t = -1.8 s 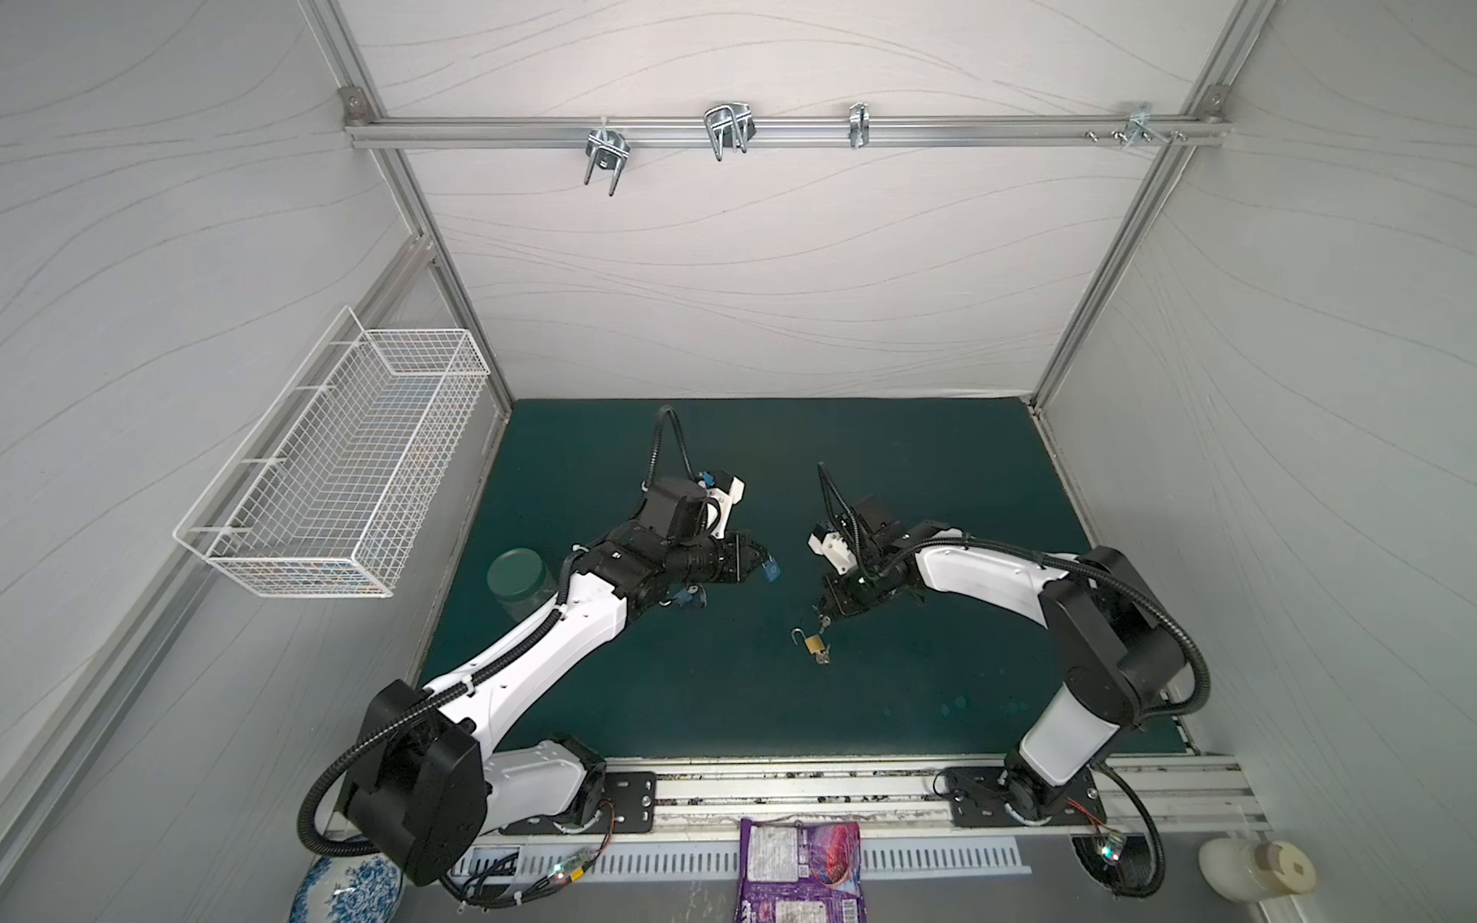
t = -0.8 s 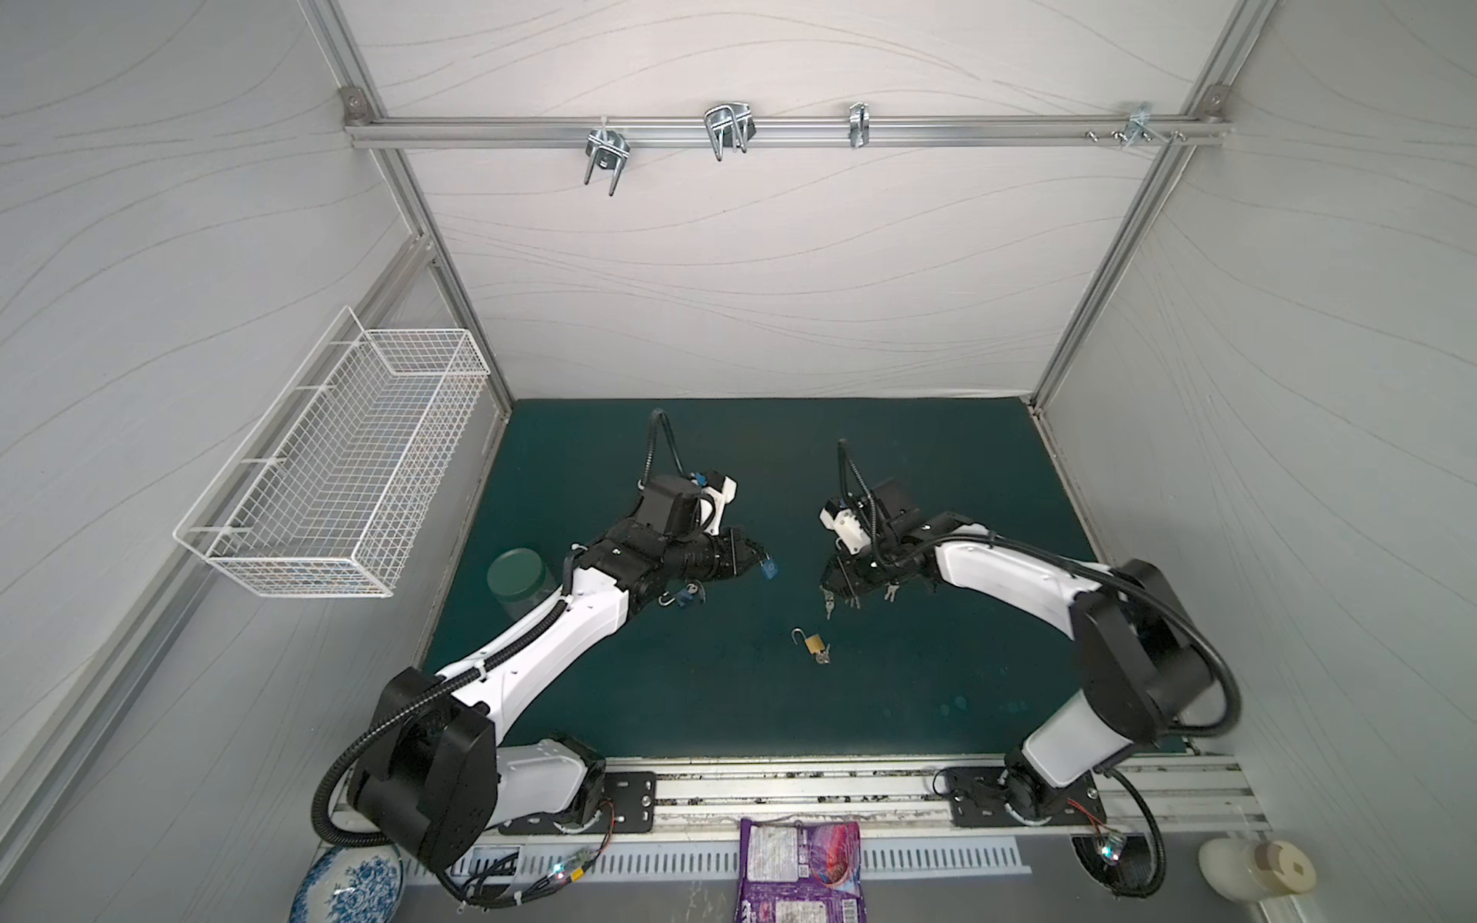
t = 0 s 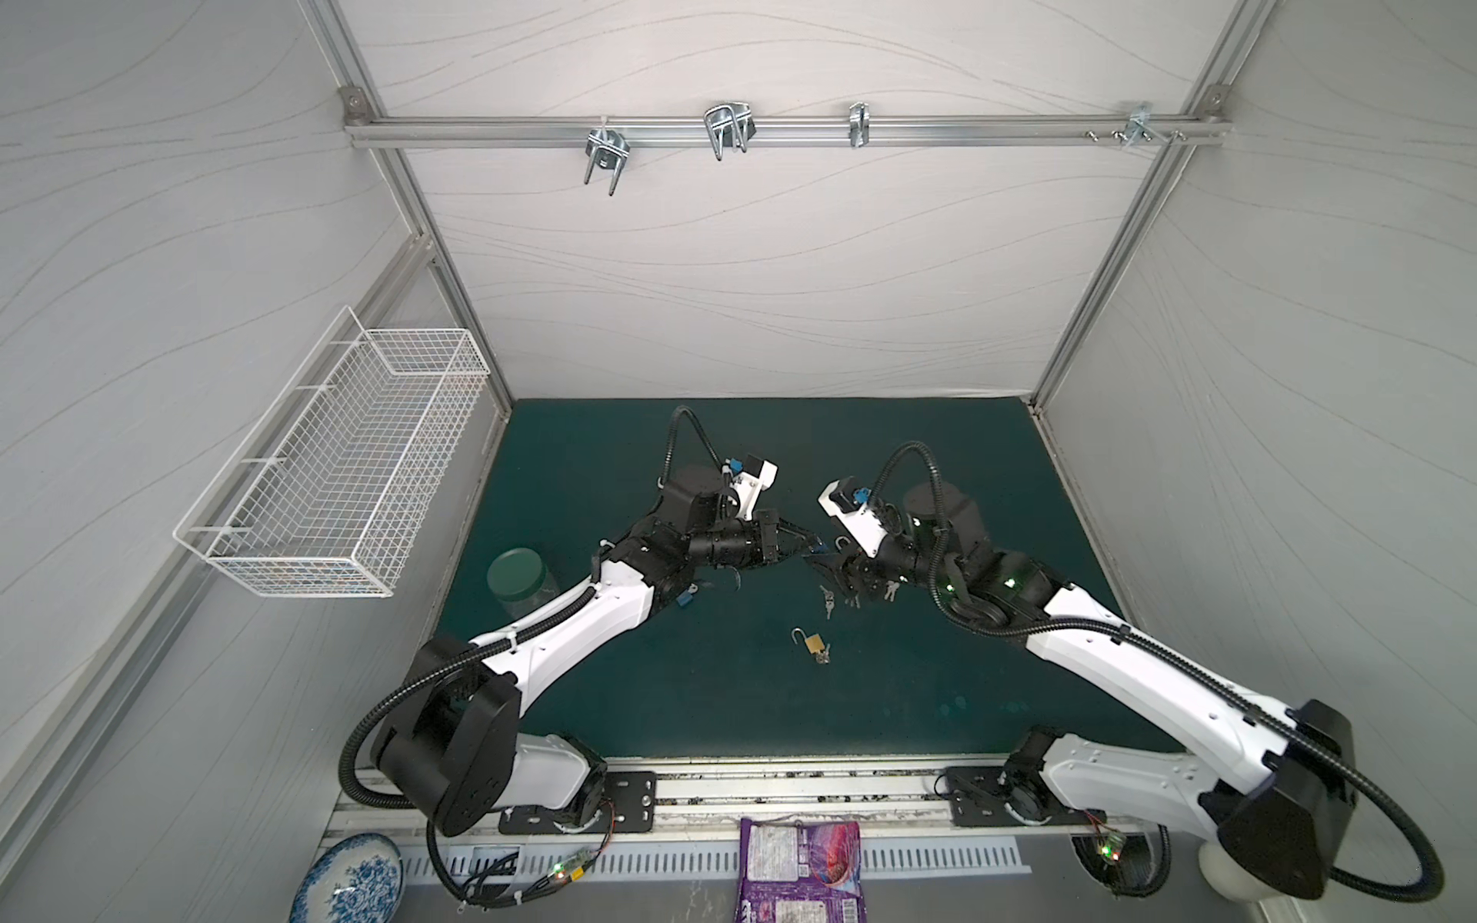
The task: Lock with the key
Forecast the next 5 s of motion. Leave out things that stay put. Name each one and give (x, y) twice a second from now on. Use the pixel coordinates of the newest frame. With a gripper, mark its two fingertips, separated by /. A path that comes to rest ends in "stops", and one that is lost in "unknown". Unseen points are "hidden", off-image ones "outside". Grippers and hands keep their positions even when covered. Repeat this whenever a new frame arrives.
left gripper: (812, 538)/(812, 545) (812, 535)/(812, 542) (813, 532)/(813, 540) (807, 525)/(806, 536) (773, 531)/(772, 547) (725, 560)/(728, 578) (718, 557)/(720, 575) (711, 556)/(714, 575) (691, 558)/(695, 578) (692, 560)/(693, 581) (711, 555)/(711, 575)
right gripper: (810, 556)/(819, 572) (810, 549)/(816, 561) (810, 545)/(815, 554) (813, 546)/(817, 555) (814, 554)/(819, 561) (807, 559)/(815, 567) (804, 549)/(816, 561) (804, 545)/(820, 561) (779, 556)/(795, 571) (779, 568)/(794, 581) (795, 567)/(809, 582)

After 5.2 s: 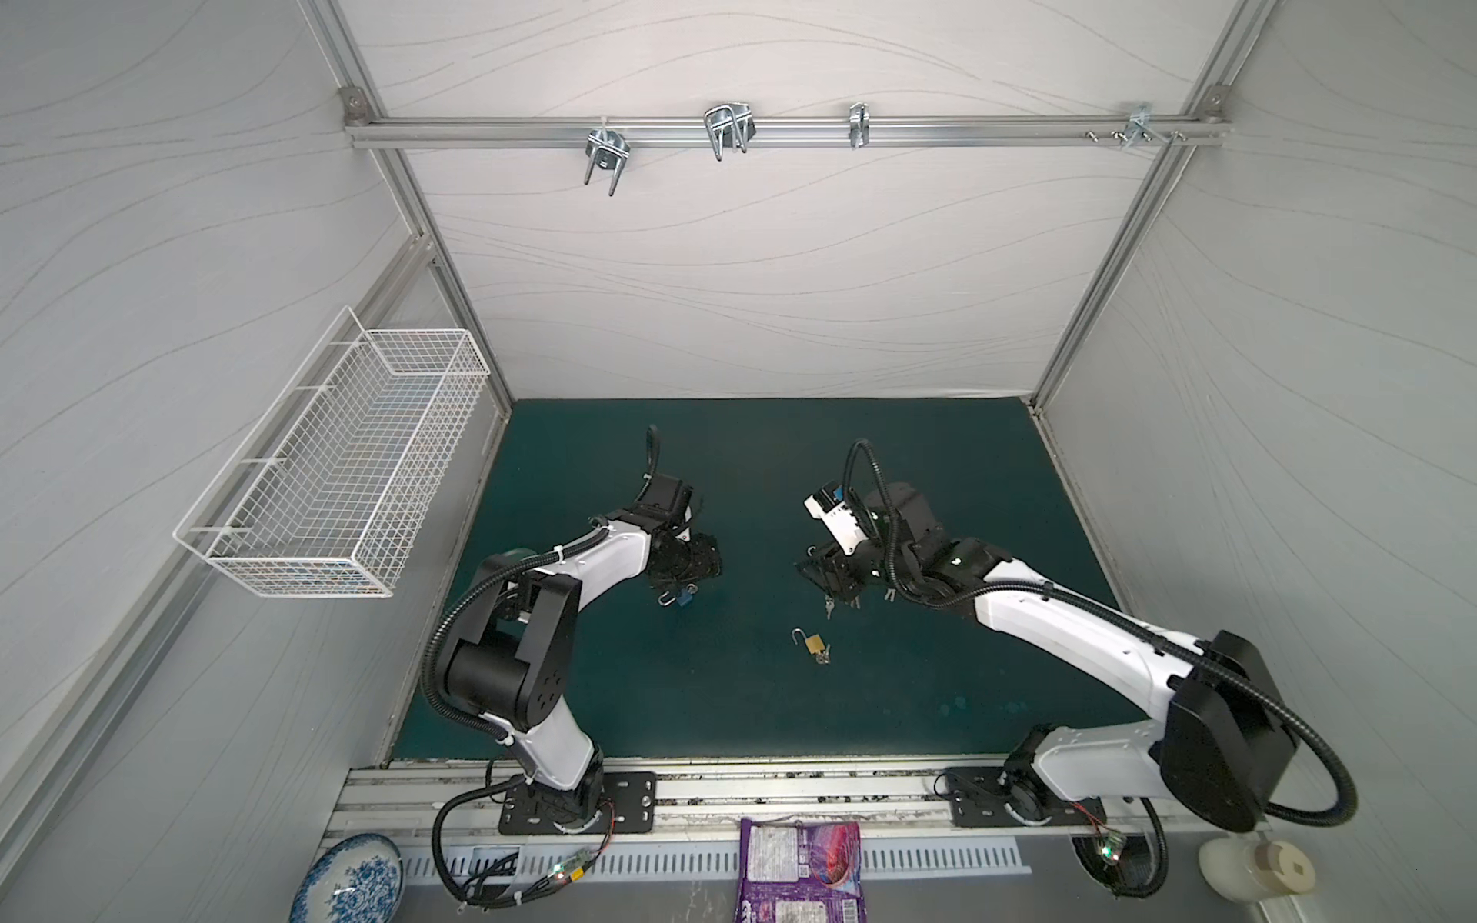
blue padlock: (681, 595) (681, 595) (681, 600) (683, 600) hidden hidden hidden (771, 519) (787, 533) (799, 532) (803, 524)
small silver keys: (699, 595) (695, 598) (692, 611) (692, 611) hidden hidden hidden hidden (803, 558) (813, 555) (817, 547)
left gripper: (718, 551)/(718, 572) (725, 558)/(722, 579) (725, 547)/(727, 568) (644, 521)/(653, 542) (618, 523)/(628, 547) (612, 528)/(623, 554) (630, 523)/(638, 546) (687, 505)/(685, 521) (771, 487)/(768, 498) (790, 502)/(798, 523) (796, 512)/(796, 519)
right gripper: (798, 565)/(812, 581) (805, 561)/(819, 579) (801, 577)/(817, 593) (702, 614)/(722, 632) (677, 606)/(695, 628) (674, 605)/(688, 621) (697, 592)/(705, 603) (753, 542)/(759, 550) (792, 533)/(794, 542) (799, 534)/(802, 544) (807, 524)/(809, 536)

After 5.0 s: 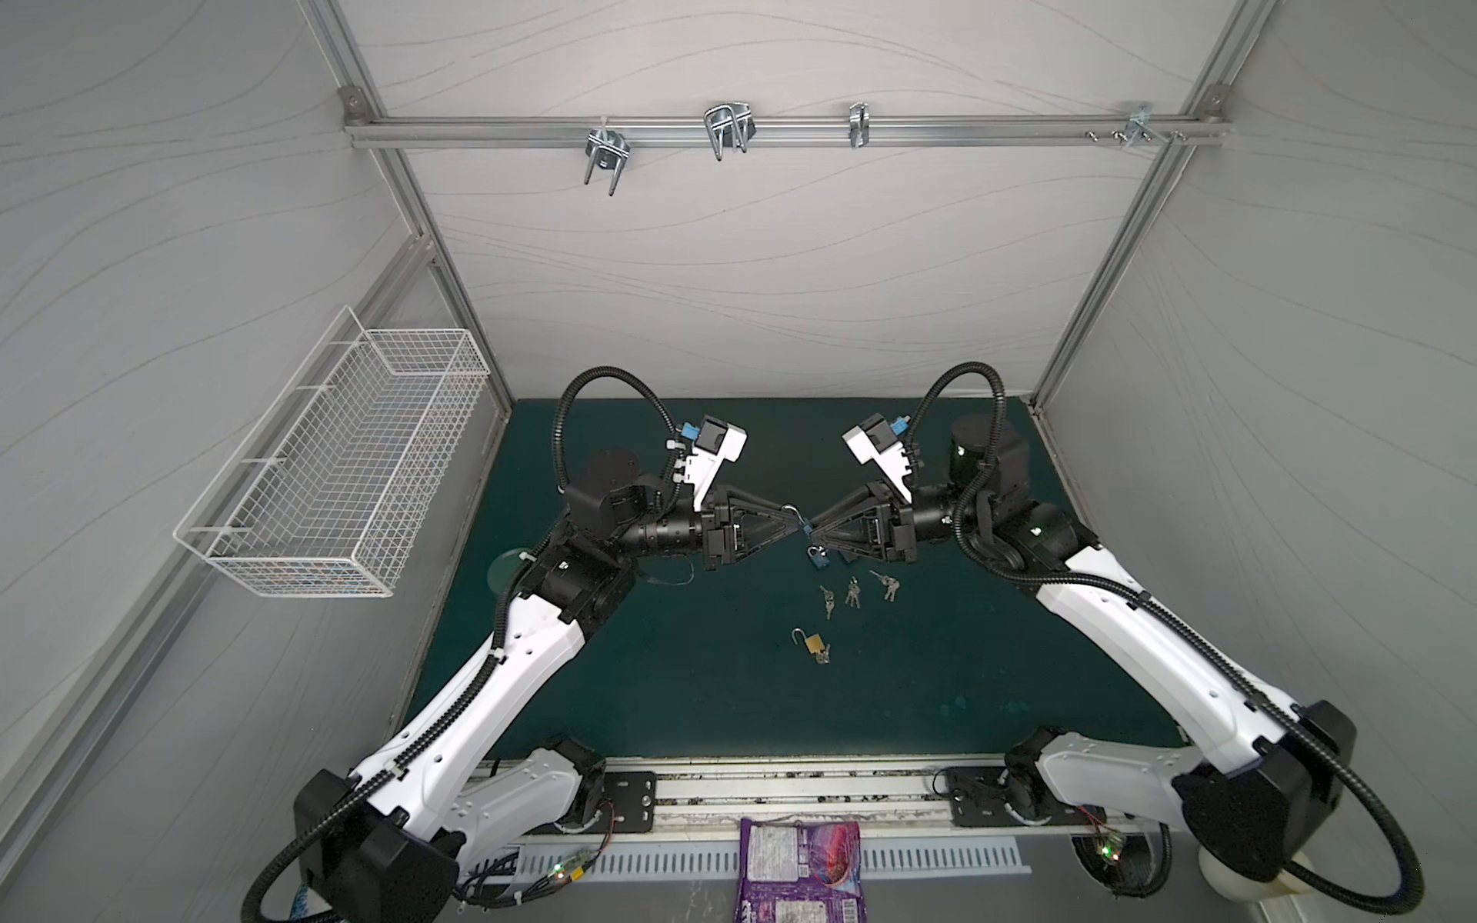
blue padlock: (803, 524) (803, 526) (803, 521) (800, 479) stops
small silver keys: (817, 547) (817, 549) (817, 545) (822, 495) (822, 491) hidden hidden hidden hidden (815, 485) (813, 490)
left gripper: (796, 512)/(796, 519) (796, 508)/(796, 515) (792, 496)/(792, 503) (782, 453)/(780, 460) (781, 448)/(779, 455) (785, 448)/(782, 455) (785, 447)/(783, 454) (789, 444)/(786, 451) (795, 439)/(792, 446) (786, 444)/(784, 451) (785, 447)/(783, 454)
right gripper: (808, 524)/(810, 535) (810, 524)/(812, 540) (822, 501)/(819, 528) (837, 454)/(827, 483) (813, 446)/(810, 471) (805, 461)/(800, 480) (803, 468)/(798, 479) (804, 464)/(799, 476) (810, 459)/(806, 473) (822, 480)/(821, 498) (832, 478)/(832, 497)

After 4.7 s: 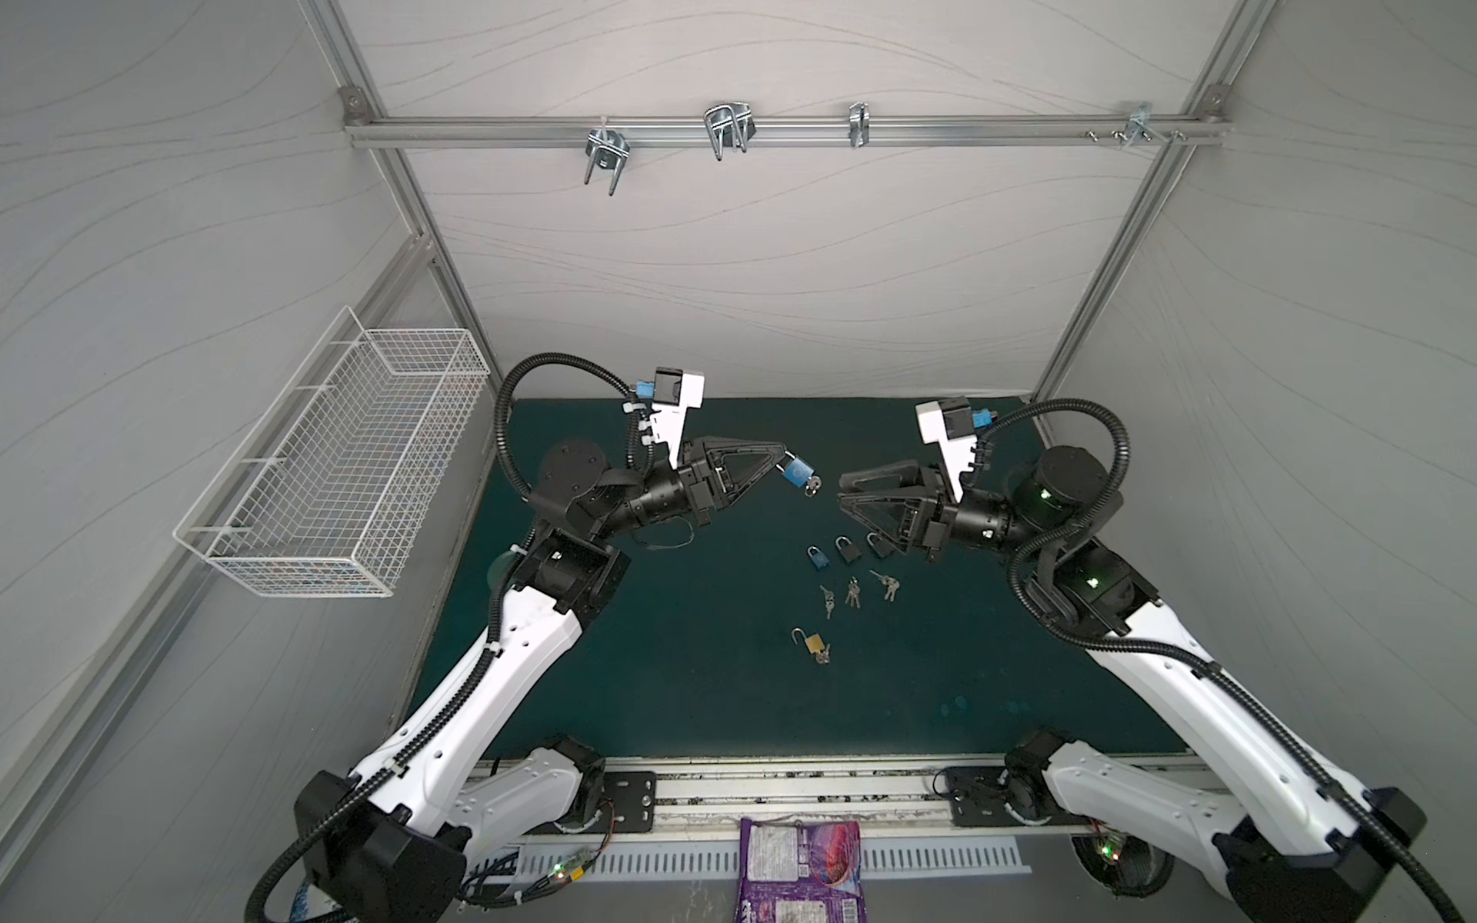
blue padlock: (794, 468) (794, 471) (794, 473) (772, 456) (750, 463) (745, 520) (746, 574) (747, 572) (750, 568) (772, 556) (786, 548)
small silver keys: (812, 487) (814, 491) (815, 496) (815, 503) (822, 548) (811, 586) (799, 613) stops
left gripper: (785, 445)/(782, 452) (786, 448)/(783, 455) (787, 450)/(785, 457) (763, 433)/(761, 442) (740, 446)/(740, 453) (738, 504)/(737, 511) (741, 558)/(739, 565) (742, 556)/(740, 563) (743, 551)/(743, 558) (763, 538)/(763, 545) (776, 532)/(776, 539)
right gripper: (840, 478)/(840, 501) (827, 478)/(827, 494) (815, 478)/(815, 487) (818, 494)/(818, 502) (823, 539)/(825, 546) (811, 578)/(815, 585) (798, 606)/(804, 613) (799, 604)/(807, 611) (802, 591)/(811, 604) (807, 549)/(802, 580) (803, 530)/(791, 566)

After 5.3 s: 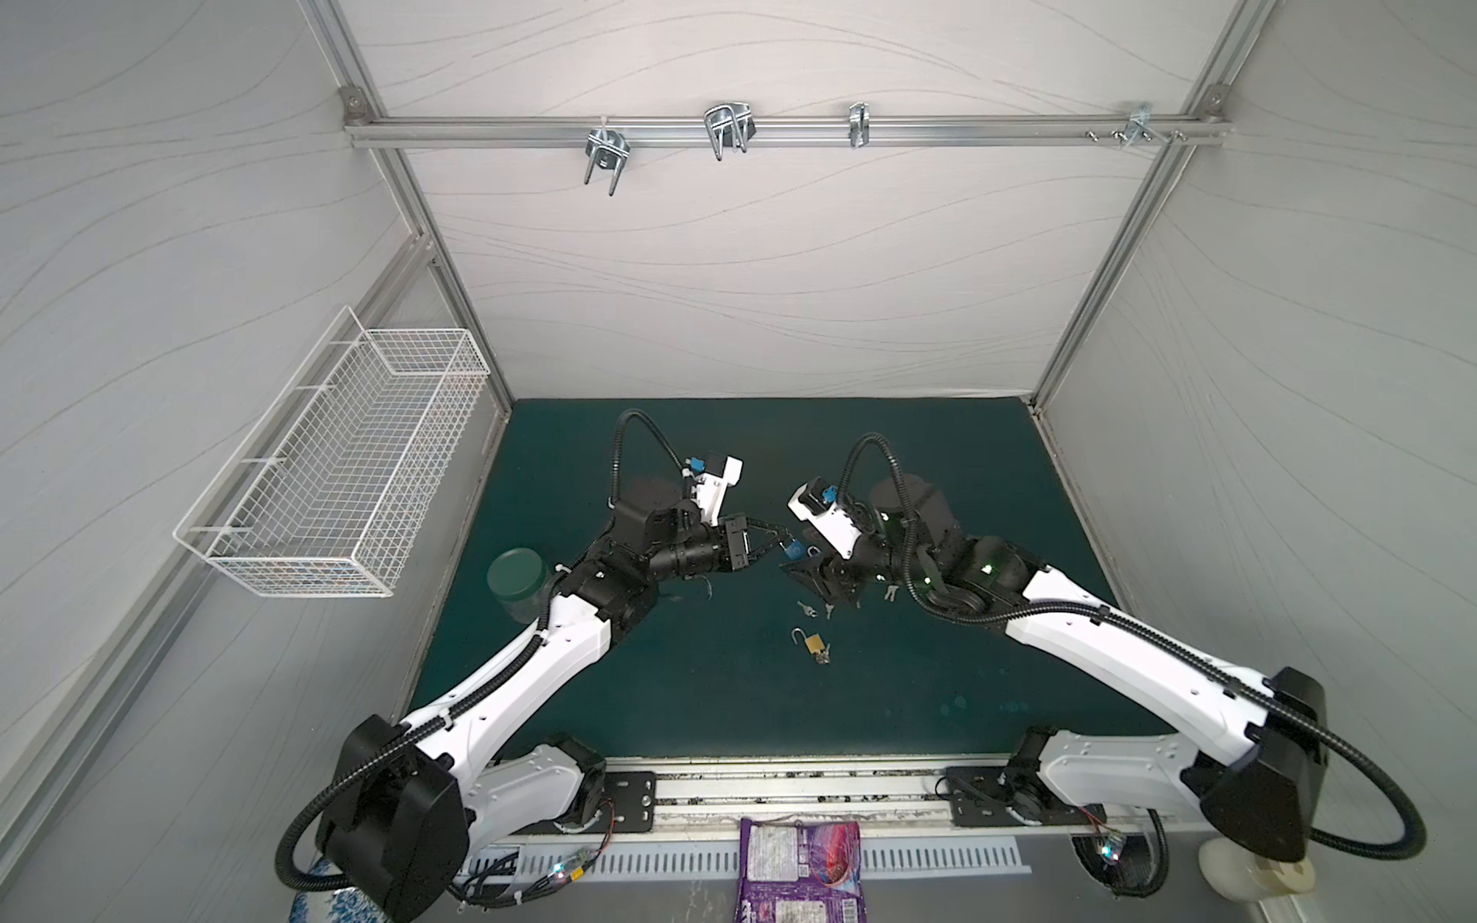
blue padlock: (789, 547) (792, 545) (792, 542) (803, 552) (817, 565) hidden hidden hidden hidden (789, 572) (789, 572)
left gripper: (778, 533)/(778, 540) (782, 531)/(782, 538) (785, 528)/(785, 538) (778, 523)/(778, 541) (745, 532)/(746, 554) (716, 551)/(719, 574) (698, 557)/(702, 580) (703, 550)/(707, 572) (722, 560)/(722, 580) (756, 591)/(754, 610) (752, 600)/(750, 618)
right gripper: (792, 540)/(782, 568) (792, 542)/(787, 558) (792, 542)/(790, 556) (800, 553)/(802, 565) (807, 569)/(812, 577) (791, 566)/(799, 577) (779, 565)/(792, 577) (775, 563)/(794, 579) (782, 570)/(803, 588) (808, 613)/(826, 631) (804, 644)/(821, 660)

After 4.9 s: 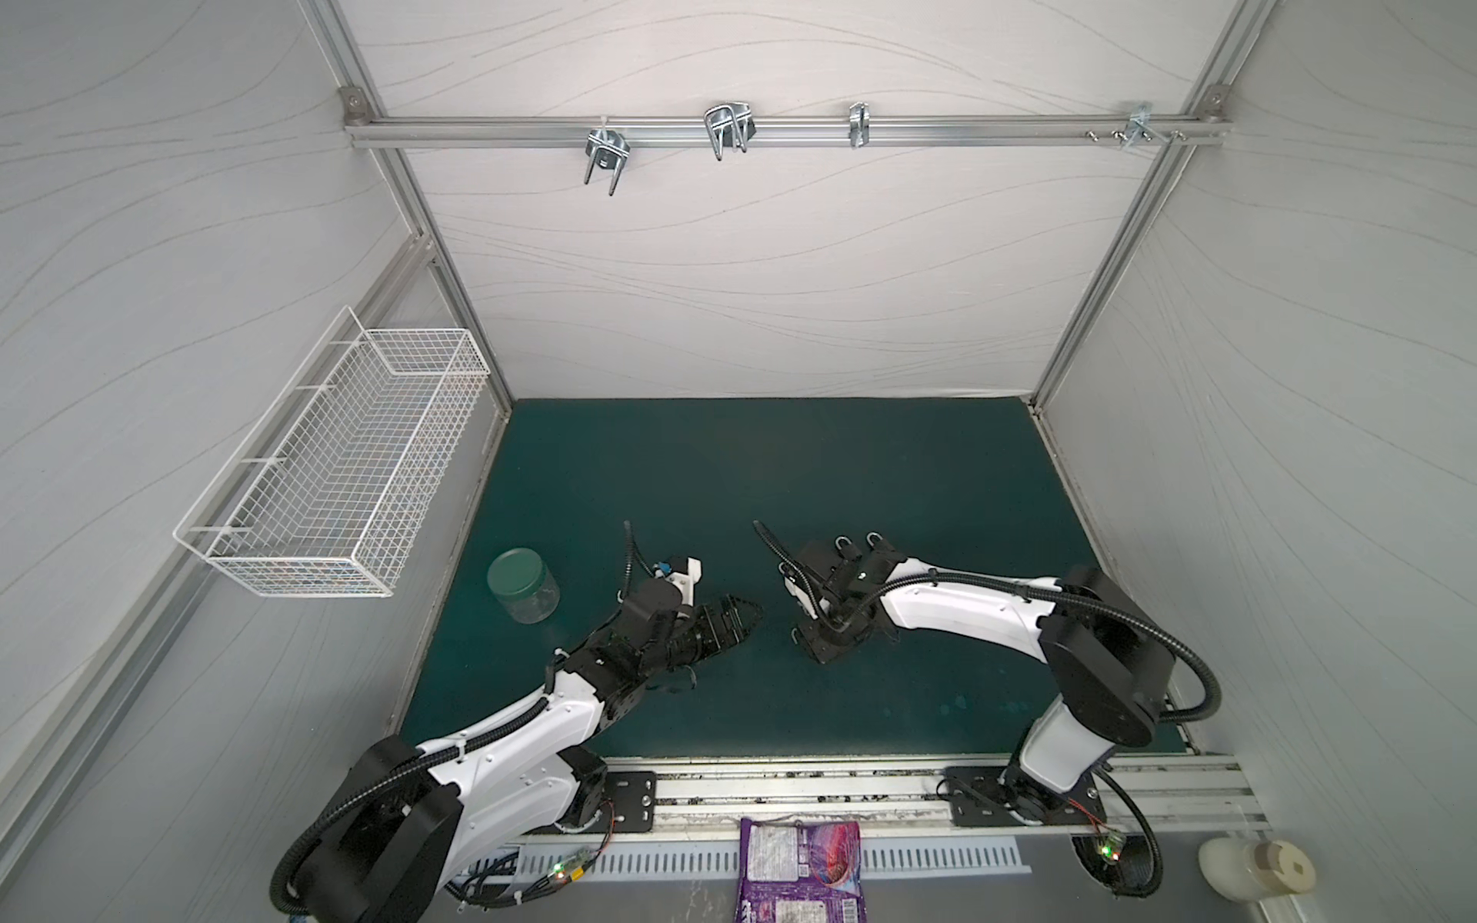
brass padlock with keys: (812, 644) (812, 644) hidden (824, 570) (812, 565) (806, 565) (799, 537) (793, 496) (798, 484) stops
left gripper: (755, 602)/(752, 621) (743, 591)/(741, 609) (730, 578)/(732, 604) (751, 537)/(748, 557) (790, 542)/(787, 555) (798, 552)/(797, 561) (789, 524)/(789, 531) (781, 482)/(781, 489) (785, 470)/(785, 477) stops
right gripper: (803, 644)/(822, 660) (805, 646)/(819, 660) (809, 652)/(819, 662) (817, 592)/(823, 601) (809, 567)/(814, 576) (804, 564)/(809, 575) (819, 531)/(807, 556) (838, 484)/(806, 524) (824, 465)/(808, 496) (808, 468)/(801, 484) (808, 468)/(802, 481)

